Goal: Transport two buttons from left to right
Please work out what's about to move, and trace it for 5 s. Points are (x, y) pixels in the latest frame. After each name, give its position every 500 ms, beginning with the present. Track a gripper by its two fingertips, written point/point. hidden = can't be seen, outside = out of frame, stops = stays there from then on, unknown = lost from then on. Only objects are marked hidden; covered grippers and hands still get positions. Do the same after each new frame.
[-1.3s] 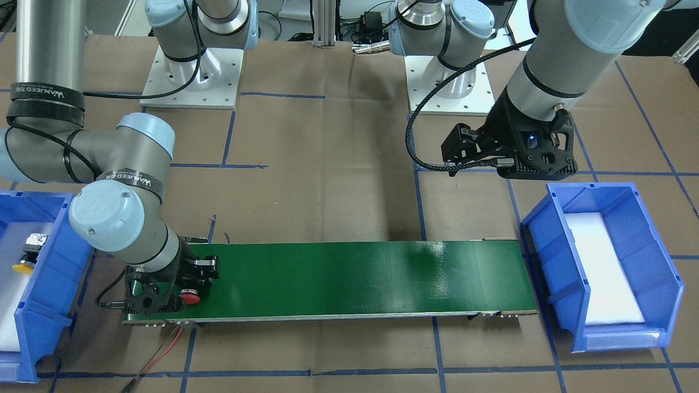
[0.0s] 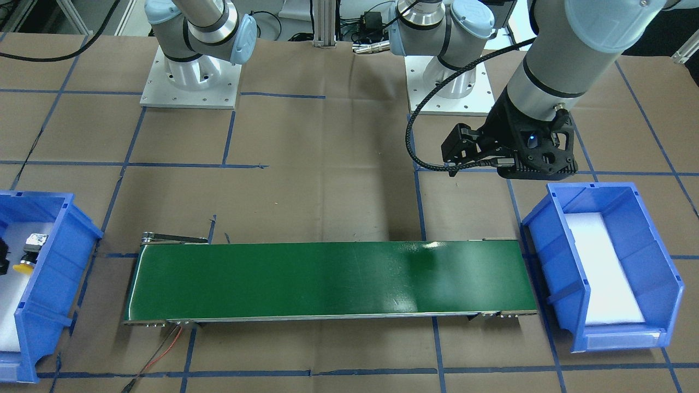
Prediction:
robot's right gripper: (1, 268)/outside outside outside (12, 302)/outside (21, 302)/outside (25, 305)/outside outside outside (142, 152)/(84, 148) (237, 126)/(186, 122) (227, 122)/(174, 121)

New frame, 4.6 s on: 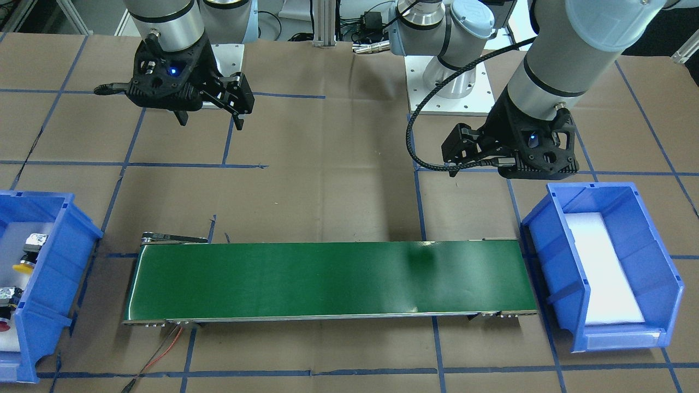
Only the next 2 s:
robot's right gripper: (238, 125)/(187, 121) (226, 122)/(173, 121) stops

